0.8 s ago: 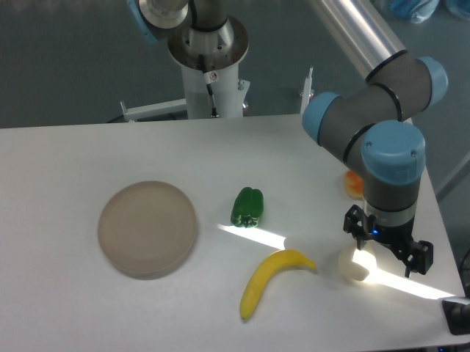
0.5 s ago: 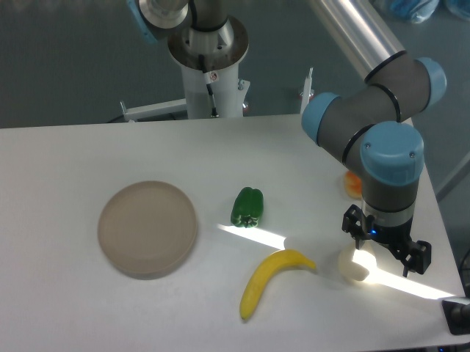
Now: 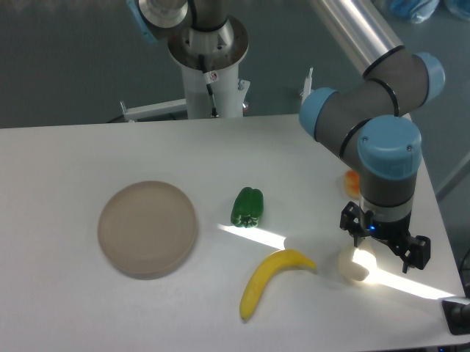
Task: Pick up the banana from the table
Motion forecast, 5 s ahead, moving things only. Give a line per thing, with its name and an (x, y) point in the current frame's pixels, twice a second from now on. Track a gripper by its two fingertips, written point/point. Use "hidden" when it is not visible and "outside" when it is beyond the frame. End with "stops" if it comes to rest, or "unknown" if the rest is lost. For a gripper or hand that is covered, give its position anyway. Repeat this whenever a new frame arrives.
yellow banana: (272, 276) (272, 276) (272, 276) (272, 276) (272, 276) (272, 276) (272, 276) (272, 276) (275, 275) (306, 262) (337, 246)
gripper: (406, 269)/(362, 244) (393, 269)/(343, 256) (335, 272)/(290, 262) (304, 285)/(265, 265) (281, 280)/(246, 259) (281, 282)/(246, 261) (278, 285)/(244, 264) (267, 280)/(252, 271) (265, 278)/(256, 273) (295, 270)/(286, 265) (337, 247)/(326, 242)

